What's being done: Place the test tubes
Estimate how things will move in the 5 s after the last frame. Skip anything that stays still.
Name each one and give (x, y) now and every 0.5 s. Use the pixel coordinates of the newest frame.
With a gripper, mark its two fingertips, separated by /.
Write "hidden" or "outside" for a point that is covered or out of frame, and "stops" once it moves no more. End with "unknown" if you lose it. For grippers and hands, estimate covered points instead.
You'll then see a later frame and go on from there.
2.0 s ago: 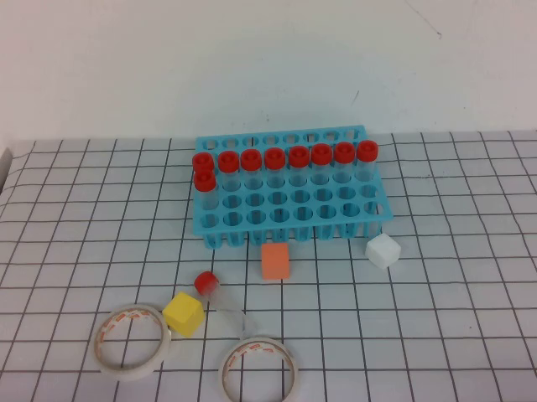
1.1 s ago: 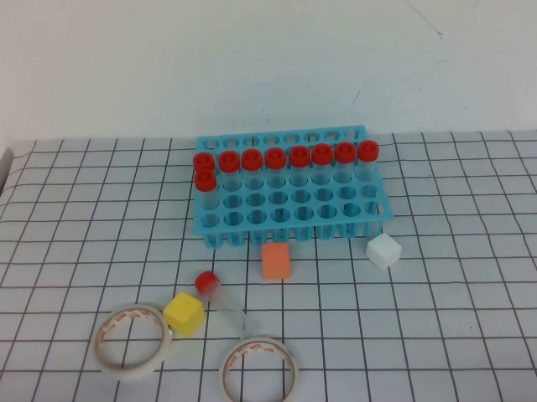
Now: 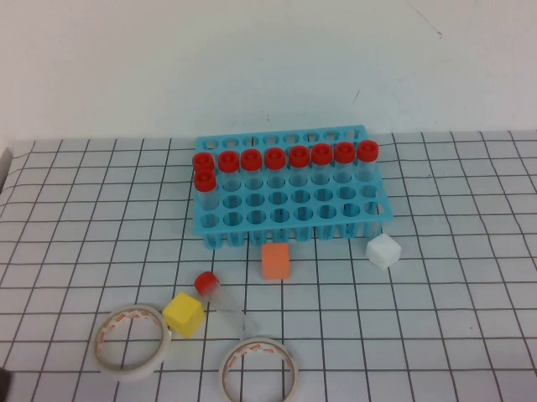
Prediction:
clear test tube with red cap: (225, 304) (225, 304) (225, 304) hidden (225, 304) (221, 306) hidden (242, 270) (247, 264) (240, 213) (237, 195)
left gripper: outside (60, 331)/(86, 337) (116, 281)/(141, 300) (196, 299)/(236, 286) (207, 308)/(243, 291) (214, 315)/(236, 301) (219, 309)/(236, 301) (227, 282)/(247, 289) (229, 291)/(255, 304) (226, 246)/(259, 258) (224, 229)/(259, 242)
right gripper: outside outside outside outside outside outside outside outside outside (415, 197)/(430, 164) (258, 174)/(288, 137)

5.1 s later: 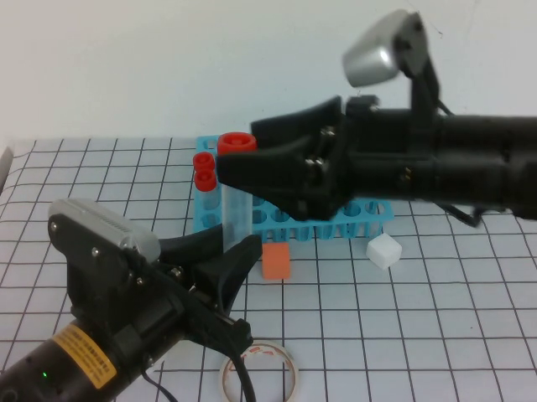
clear test tube with red cap: (237, 194) (223, 180) (224, 173) (239, 158) (240, 162) (238, 175) (238, 159) (235, 138) (232, 153) (225, 162) (229, 166)
left gripper: (224, 228)/(258, 240) (213, 215)/(248, 224) (207, 219)/(249, 234) (137, 301)/(173, 313) (71, 395)/(107, 382) outside outside outside outside outside outside
right gripper: (218, 168)/(253, 131) (203, 160)/(233, 133) (203, 154)/(233, 131) (216, 143)/(246, 118) (216, 148)/(245, 124) (215, 162)/(243, 138) (218, 144)/(245, 126) (221, 121)/(247, 115) (219, 141)/(244, 137) (212, 154)/(236, 150) (216, 159)/(240, 154)

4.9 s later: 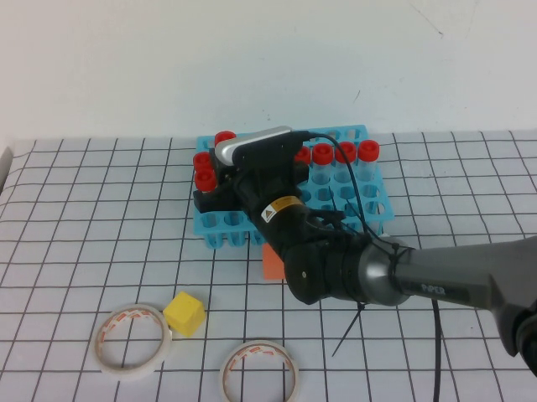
clear test tube with red cap: (228, 166) (231, 168) (231, 168) hidden hidden (232, 189) stops
right gripper: (216, 158)/(239, 154) (218, 160)/(242, 156) (218, 160)/(242, 156) (218, 174)/(242, 170) (217, 177)/(244, 173) (228, 129)/(268, 126) (344, 148)/(365, 136) (519, 287)/(526, 275) outside outside outside

